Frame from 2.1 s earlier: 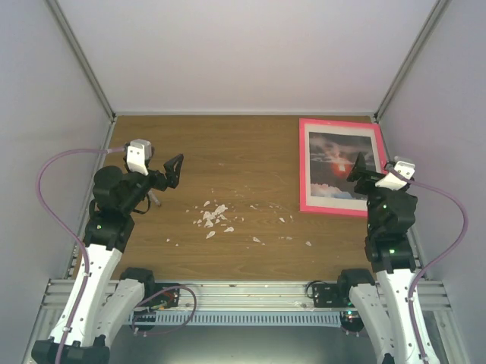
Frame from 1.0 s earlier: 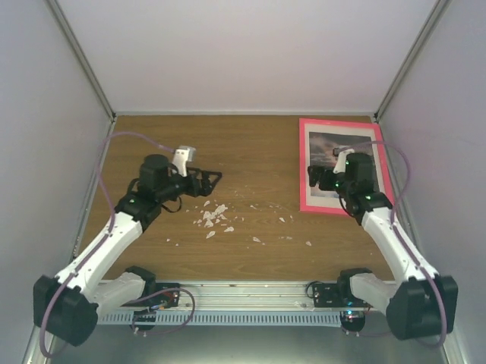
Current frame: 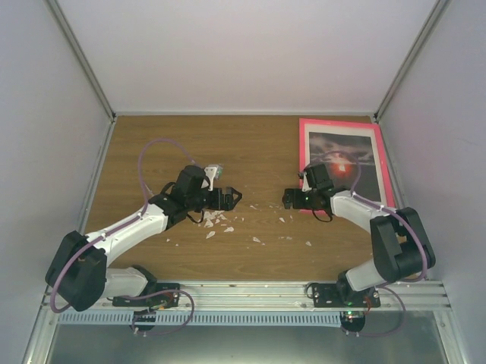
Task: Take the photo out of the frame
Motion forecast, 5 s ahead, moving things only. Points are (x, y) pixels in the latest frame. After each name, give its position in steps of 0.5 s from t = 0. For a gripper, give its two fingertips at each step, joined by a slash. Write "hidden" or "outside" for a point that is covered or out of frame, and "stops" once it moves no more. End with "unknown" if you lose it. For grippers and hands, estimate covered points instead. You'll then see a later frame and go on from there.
pink picture frame with photo: (343, 166) (341, 166) (326, 168) (319, 165) (318, 166) (318, 166) (319, 169) (311, 173) (290, 168) stops
robot's left gripper: (220, 194)/(241, 196) (219, 193)/(241, 195) (208, 192)/(231, 193) (201, 191)/(225, 190) (202, 192)/(225, 191) (201, 192)/(225, 191) (202, 193)/(225, 192) (198, 190)/(222, 189) (202, 197)/(225, 195) (220, 204)/(243, 204) (230, 205)/(252, 205)
robot's right gripper: (283, 200)/(307, 201) (279, 203)/(303, 203) (242, 193)/(265, 190) (228, 187)/(250, 179) (273, 202)/(294, 193) (284, 208)/(296, 201) (283, 203)/(288, 200) (255, 187)/(260, 185) (233, 177)/(244, 175) (308, 158)/(330, 163) (345, 151)/(366, 162)

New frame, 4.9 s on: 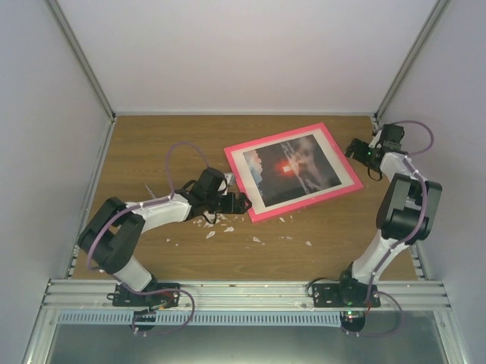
pink picture frame with photo: (290, 168) (288, 168) (274, 170) (264, 172) (262, 178) (261, 178) (261, 178) (260, 178) (259, 176) stops
robot's left gripper: (230, 205)/(251, 205) (234, 205)/(255, 205) (218, 197)/(240, 194) (201, 178)/(224, 175) (197, 169)/(220, 164) (192, 187)/(214, 180) (211, 209)/(231, 202) (217, 200)/(238, 194) (219, 177)/(241, 172) (211, 182)/(233, 178) (201, 205)/(221, 203)
robot's right gripper: (346, 149)/(368, 161) (335, 166)/(355, 177) (314, 181)/(335, 190) (290, 205)/(313, 209) (282, 222)/(305, 224) (303, 167)/(325, 174) (307, 147)/(327, 152) (301, 160)/(320, 164) (291, 192)/(311, 196) (288, 198)/(310, 200) (276, 201)/(300, 198)

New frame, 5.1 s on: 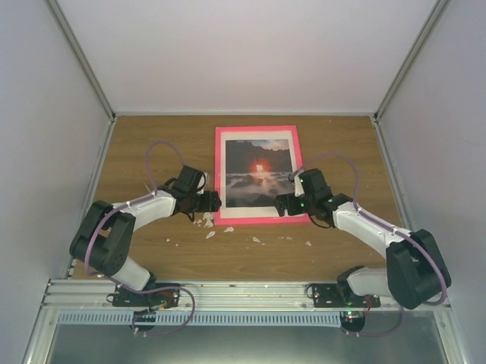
pink picture frame with photo: (260, 174) (260, 174) (261, 173) (261, 173) (260, 173) (260, 174) (260, 173) (260, 175) (258, 174) (255, 168) (247, 158)
robot's left gripper: (202, 205)/(221, 204) (211, 207)/(221, 208) (215, 205)/(218, 205) (210, 204)/(225, 205) (216, 203)/(222, 203) (212, 200)/(218, 200) (211, 196)/(216, 196) (211, 200)/(216, 201) (207, 198)/(213, 198) (189, 183)/(204, 179) (172, 173)/(195, 168)
robot's right gripper: (275, 203)/(298, 198) (261, 211)/(283, 198) (242, 230)/(258, 208) (244, 228)/(260, 205) (242, 237)/(255, 212) (242, 241)/(251, 216) (247, 230)/(256, 211) (247, 218)/(253, 205) (246, 210)/(248, 205) (247, 199)/(248, 196) (245, 183)/(249, 180)

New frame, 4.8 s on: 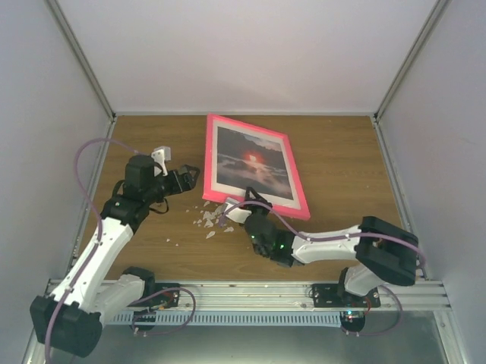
pink picture frame with photo: (252, 164) (239, 148) (274, 140) (278, 159) (273, 170) (265, 173) (261, 175) (257, 177) (255, 179) stops
robot's left gripper: (177, 175)/(198, 170) (172, 176)/(193, 171) (177, 178)/(196, 172) (185, 187)/(203, 179) (187, 191)/(205, 184) (196, 201)/(212, 192) (217, 213)/(229, 202) (225, 211)/(230, 205) (225, 213)/(228, 210) (221, 214)/(225, 211) (221, 214)/(224, 211)
robot's right gripper: (246, 191)/(248, 187) (253, 175)/(257, 172) (288, 164)/(293, 164) (299, 177)/(301, 180) (294, 192)/(294, 196) (286, 198)/(287, 205) (282, 200)/(283, 207) (280, 202)/(283, 212) (283, 205)/(292, 220) (296, 188)/(315, 200) (294, 177)/(315, 181)

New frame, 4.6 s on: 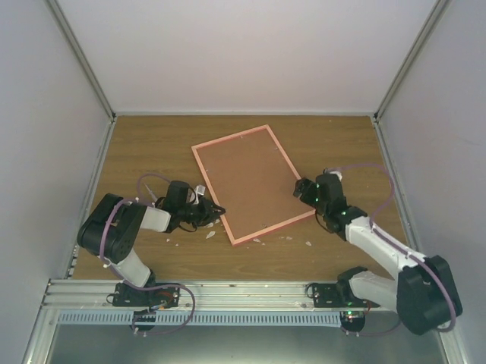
pink picture frame with photo: (252, 180) (253, 181) (254, 181) (256, 186) (250, 195) stops
small clear-handled screwdriver: (153, 196) (153, 196) (153, 196) (153, 196) (153, 196) (153, 196) hidden (153, 196) (157, 195) (186, 186) (236, 181)
robot's left gripper: (221, 215)/(224, 211) (221, 214)/(224, 211) (219, 211)/(225, 208) (214, 210)/(226, 207) (202, 216)/(219, 212) (177, 214)/(202, 207) (145, 206)/(166, 193) (146, 201)/(156, 195) (153, 195)/(156, 194) (182, 185)/(185, 184) (233, 186)/(236, 187)
robot's right gripper: (298, 182)/(318, 193) (293, 179)/(313, 182) (289, 191)/(307, 194) (288, 207)/(307, 209) (281, 219)/(300, 221) (286, 211)/(308, 213) (287, 202)/(309, 203) (287, 202)/(309, 202) (288, 201)/(311, 201) (283, 193)/(304, 191) (271, 185)/(285, 182)

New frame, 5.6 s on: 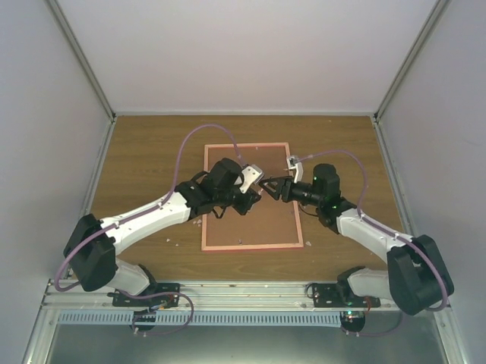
small clear-handled screwdriver: (262, 189) (268, 188) (272, 188) (272, 190) (272, 192) (273, 193) (273, 195) (273, 195) (273, 195) (267, 196) (259, 197)
robot's left gripper: (258, 196)/(260, 198) (260, 194)/(264, 198) (257, 190)/(268, 199) (262, 194)/(270, 201) (266, 196)/(270, 200) (265, 195)/(270, 200) (265, 194)/(270, 200) (266, 196)/(271, 201) (268, 198)/(270, 201) (260, 199)/(263, 201) (245, 193)/(248, 195)
robot's right gripper: (260, 183)/(266, 182) (262, 183)/(262, 183) (267, 184)/(267, 184) (271, 182)/(271, 183) (272, 183)/(272, 184) (272, 185)/(272, 186) (273, 186)/(272, 187) (273, 187)/(273, 187) (273, 187)/(273, 188) (278, 177)/(281, 184) (287, 174)/(299, 176)

